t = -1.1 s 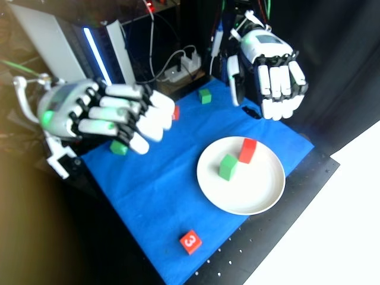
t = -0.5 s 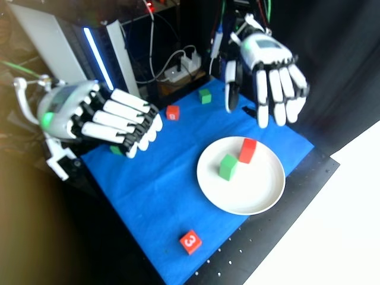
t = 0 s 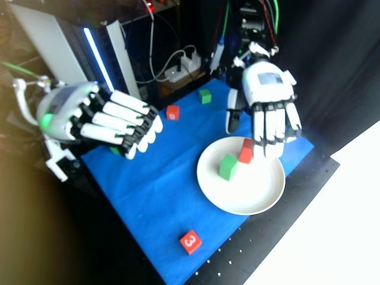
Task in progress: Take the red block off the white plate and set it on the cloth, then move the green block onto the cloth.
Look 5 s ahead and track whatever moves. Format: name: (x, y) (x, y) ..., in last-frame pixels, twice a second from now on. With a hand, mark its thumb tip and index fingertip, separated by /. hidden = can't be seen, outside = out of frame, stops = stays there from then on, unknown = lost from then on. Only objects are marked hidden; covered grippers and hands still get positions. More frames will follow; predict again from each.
red rectangular block: (248, 151) (248, 151) (247, 151) (247, 145) (242, 122) (226, 99) (213, 97) (205, 107) (202, 113) stops
left robot hand: (123, 120)/(160, 130) (123, 120)/(160, 131) (123, 121)/(159, 131) (123, 121)/(159, 132) (123, 121)/(159, 133) (123, 122)/(159, 134) (123, 123)/(159, 135) (123, 124)/(159, 136) (137, 126)/(173, 137) (159, 130)/(197, 138) (180, 136)/(219, 140)
right robot hand: (229, 132)/(259, 159) (229, 140)/(253, 169) (240, 143)/(249, 163) (243, 137)/(246, 151) (236, 114)/(239, 126) (220, 91)/(222, 100) (208, 88)/(210, 97) (193, 90)/(204, 106) (198, 91)/(220, 107) (219, 90)/(247, 100) (237, 89)/(271, 94)

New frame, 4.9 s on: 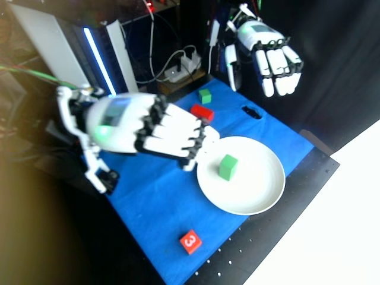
green rectangular block: (228, 167) (228, 167) (228, 167) hidden hidden hidden (217, 154) hidden (154, 143) (155, 146) (154, 152)
left robot hand: (176, 134)/(216, 138) (196, 143)/(232, 147) (216, 153)/(248, 156) (220, 161)/(250, 165) (222, 164)/(243, 167) (217, 157)/(239, 159) (204, 146)/(228, 149) (170, 136)/(192, 141) (146, 136)/(169, 143) (148, 139)/(169, 144) (147, 138)/(172, 139)
right robot hand: (235, 90)/(269, 95) (242, 85)/(278, 89) (249, 81)/(286, 83) (248, 80)/(284, 81) (250, 79)/(285, 80) (251, 79)/(284, 81) (250, 79)/(283, 82) (250, 77)/(282, 79) (252, 76)/(283, 77) (253, 74)/(285, 75) (253, 73)/(286, 74)

